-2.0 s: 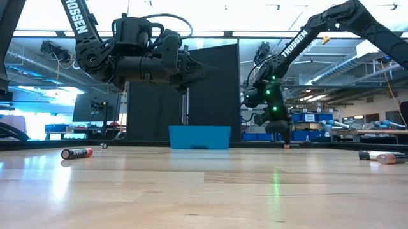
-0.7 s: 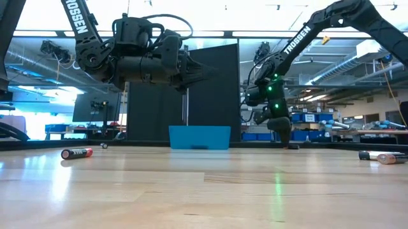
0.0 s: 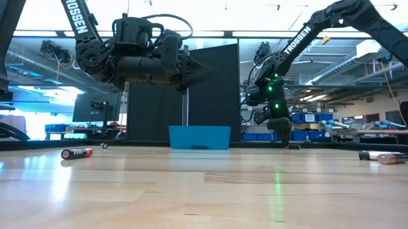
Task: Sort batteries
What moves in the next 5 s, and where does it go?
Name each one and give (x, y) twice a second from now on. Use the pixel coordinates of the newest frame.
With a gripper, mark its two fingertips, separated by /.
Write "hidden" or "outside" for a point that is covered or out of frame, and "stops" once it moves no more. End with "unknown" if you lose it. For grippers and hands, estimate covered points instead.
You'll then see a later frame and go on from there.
robot's right gripper: (286, 146)/(286, 145) (286, 146)/(286, 145) (287, 145)/(287, 144) (295, 132)/(297, 132) (295, 143)/(297, 141) (296, 144)/(297, 142) (295, 137)/(295, 136) (301, 142)/(301, 142) (297, 143)/(297, 143) (297, 142)/(297, 142) (292, 132)/(292, 132)

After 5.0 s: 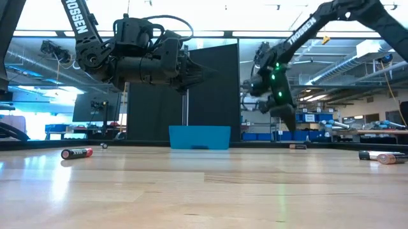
black and copper battery: (298, 146) (299, 147) (298, 147) (297, 147) (296, 147) (291, 143) (268, 123) (222, 108) hidden hidden hidden
robot's left gripper: (217, 73)/(217, 73) (217, 73)/(217, 73) (217, 74)/(217, 73) (206, 66)/(205, 66) (199, 64)/(199, 64) (199, 66)/(199, 65) (189, 67)/(189, 67) (184, 60)/(184, 60) (184, 59)/(184, 59) (184, 59)/(184, 58) (183, 65)/(183, 64)
robot's right gripper: (292, 132)/(292, 132) (297, 144)/(297, 144) (283, 128)/(283, 128) (294, 128)/(295, 129) (294, 144)/(297, 143) (297, 151)/(298, 151) (269, 125)/(270, 125) (216, 103)/(217, 103) (210, 128)/(211, 128) (212, 136)/(214, 136) (213, 124)/(215, 124)

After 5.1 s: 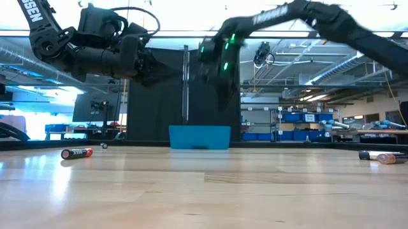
black and copper battery: (104, 146) (104, 146) (104, 146) (104, 146) (104, 146) (104, 146) (104, 146) (117, 134) (157, 114) (196, 109) hidden
robot's left gripper: (183, 71)/(183, 71) (168, 84)/(168, 84) (128, 85)/(127, 85) (104, 111)/(104, 111) (105, 128)/(102, 128) (106, 139)/(96, 140) (105, 146)/(96, 147) (109, 142)/(106, 143) (157, 99)/(157, 99) (197, 114)/(197, 114) (192, 136)/(192, 136)
robot's right gripper: (220, 113)/(221, 113) (216, 91)/(216, 91) (229, 89)/(229, 89) (239, 80)/(239, 81) stops

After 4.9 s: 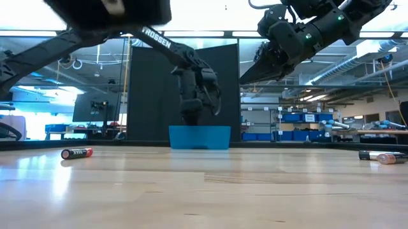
robot's left gripper: (193, 134)/(193, 134) (192, 137)/(192, 137) (195, 124)/(195, 124) (220, 89)/(220, 89) (203, 67)/(203, 67) (179, 56)/(179, 55) (177, 56)/(177, 56) (177, 56)/(177, 56) (177, 59)/(177, 59) (177, 57)/(177, 56) (183, 43)/(183, 42)
robot's right gripper: (241, 82)/(241, 82) (241, 82)/(241, 82) (241, 82)/(241, 82) (242, 83)/(242, 83) (247, 91)/(247, 91) (326, 120)/(326, 120) (363, 128)/(366, 129) (374, 156)/(377, 156) (377, 164)/(378, 163) (367, 104)/(369, 106) outside

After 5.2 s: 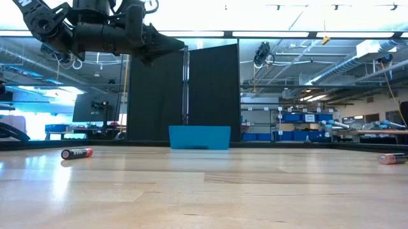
black and red MAX battery: (77, 153) (77, 153) (77, 153) (77, 153) (77, 153) (77, 153) (75, 153) (73, 153) (84, 130) (15, 55) hidden
robot's left gripper: (183, 44)/(183, 44) (183, 48)/(183, 48) (183, 50)/(183, 50) (178, 65)/(177, 64) (107, 64)/(107, 63) (76, 118)/(77, 117) (70, 150)/(79, 147) (71, 155)/(75, 155) (81, 134)/(79, 134) (16, 61)/(11, 58) outside
robot's right gripper: outside outside outside (397, 68)/(397, 68) (291, 97)/(291, 97) (274, 97)/(274, 97) (273, 97)/(273, 97) (275, 95)/(275, 95) (272, 93)/(272, 93) (271, 92)/(271, 92) (264, 85)/(264, 85)

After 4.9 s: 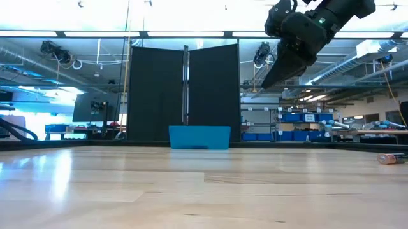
black and orange battery: (393, 158) (393, 158) (393, 158) (393, 158) (393, 158) (393, 158) (393, 158) (393, 158) (372, 150) (320, 130) (268, 110)
robot's left gripper: outside outside outside outside (4, 66)/(3, 65) (89, 64)/(89, 64) (145, 49)/(145, 49) (149, 63)/(148, 62) (151, 65)/(150, 65) (152, 71)/(151, 71) (156, 81)/(156, 81)
robot's right gripper: (265, 87)/(265, 87) (260, 71)/(260, 72) (263, 68)/(263, 68) (265, 71)/(265, 71) (255, 63)/(255, 63) (293, 89)/(293, 90) (377, 112)/(375, 113) (396, 124)/(382, 124) outside/(390, 156) (397, 165)/(387, 163) (284, 124)/(283, 123)

